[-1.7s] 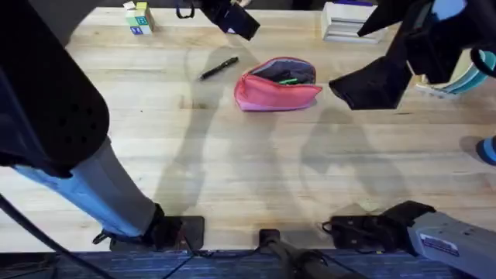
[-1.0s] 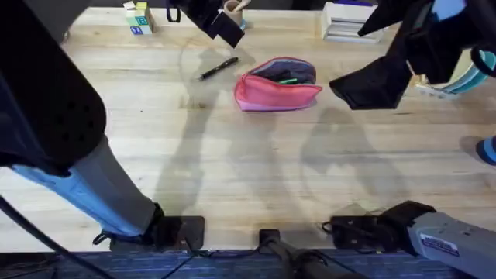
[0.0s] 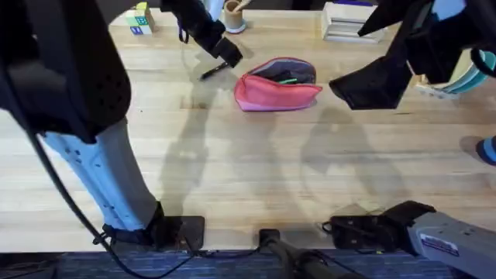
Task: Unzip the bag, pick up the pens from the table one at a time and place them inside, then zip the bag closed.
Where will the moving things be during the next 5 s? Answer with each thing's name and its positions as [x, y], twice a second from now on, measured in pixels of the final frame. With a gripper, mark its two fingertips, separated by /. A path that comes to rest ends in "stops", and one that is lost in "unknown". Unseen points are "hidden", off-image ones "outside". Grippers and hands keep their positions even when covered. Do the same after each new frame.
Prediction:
black pen: [219, 68] [219, 68] [219, 68] [219, 68] [219, 65] [221, 59] [229, 40] [243, 24] [270, 35] [291, 58] [293, 66]
robot's left gripper: [213, 44]/[235, 62] [210, 55]/[230, 72] [209, 59]/[230, 75] [212, 62]/[225, 73] [219, 67]/[219, 68] [221, 64]/[221, 64] [226, 35]/[226, 35] [242, 26]/[242, 26] [270, 33]/[270, 33] [295, 59]/[295, 60] [295, 67]/[295, 67]

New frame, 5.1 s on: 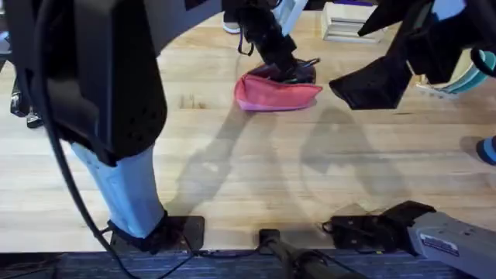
black pen: [293, 68] [284, 79] hidden [277, 77] stops
robot's left gripper: [293, 70]/[293, 70] [278, 84]/[278, 84] [272, 76]/[287, 98] [253, 41]/[273, 67] [236, 40]/[254, 68] [209, 54]/[226, 82] [184, 68]/[206, 97] [196, 71]/[213, 99] [204, 74]/[213, 109] [206, 84]/[214, 115] [207, 84]/[215, 115]
robot's right gripper: [329, 79]/[357, 30] [329, 79]/[357, 30] [329, 79]/[357, 30] [329, 79]/[357, 30] [329, 79]/[357, 30] [329, 79]/[357, 30] [329, 78]/[357, 29] [325, 68]/[358, 23] [312, 64]/[347, 36] [296, 65]/[323, 45] [269, 53]/[305, 46]

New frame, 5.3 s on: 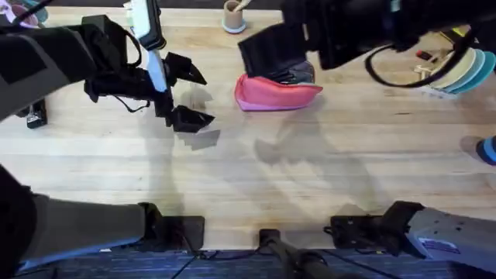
robot's right gripper: [249, 59]/[295, 46] [233, 75]/[278, 66] [226, 99]/[266, 91] [220, 97]/[260, 89] [214, 97]/[253, 90] [210, 90]/[246, 86] [218, 83]/[247, 81] [234, 81]/[242, 81] [238, 81]/[238, 81] [238, 68]/[238, 68] [240, 67]/[240, 67]

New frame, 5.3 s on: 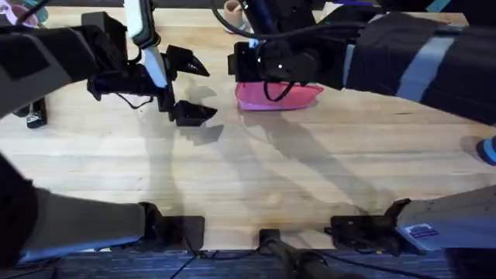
robot's left gripper: [210, 76]/[217, 108] [221, 74]/[227, 103] [236, 67]/[242, 97] [243, 70]/[249, 95] [246, 81]/[246, 81] [245, 82]/[245, 82] [245, 81]/[245, 81] [249, 83]/[249, 83] [250, 83]/[250, 83] [249, 83]/[249, 83] [247, 82]/[247, 83]
robot's right gripper: [240, 67]/[240, 67] [239, 67]/[240, 67] [239, 67]/[239, 67] [239, 67]/[239, 67] [240, 67]/[240, 67] [259, 62]/[259, 62] [301, 56]/[301, 56] [333, 61]/[333, 61] [336, 75]/[336, 75] [337, 65]/[349, 67] [315, 67]/[355, 54]

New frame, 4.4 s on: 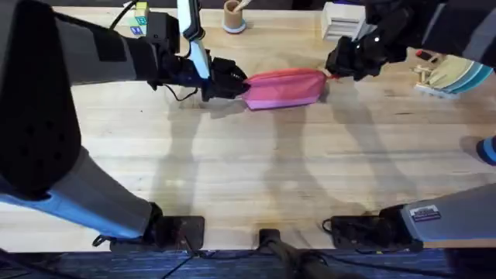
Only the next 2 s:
robot's left gripper: [250, 83]/[250, 83] [247, 82]/[247, 83] [242, 68]/[250, 96] [238, 72]/[248, 96] [220, 54]/[240, 79]
robot's right gripper: [336, 70]/[338, 71] [316, 66]/[355, 55] [313, 68]/[353, 54] [314, 70]/[353, 56] [319, 68]/[361, 53]

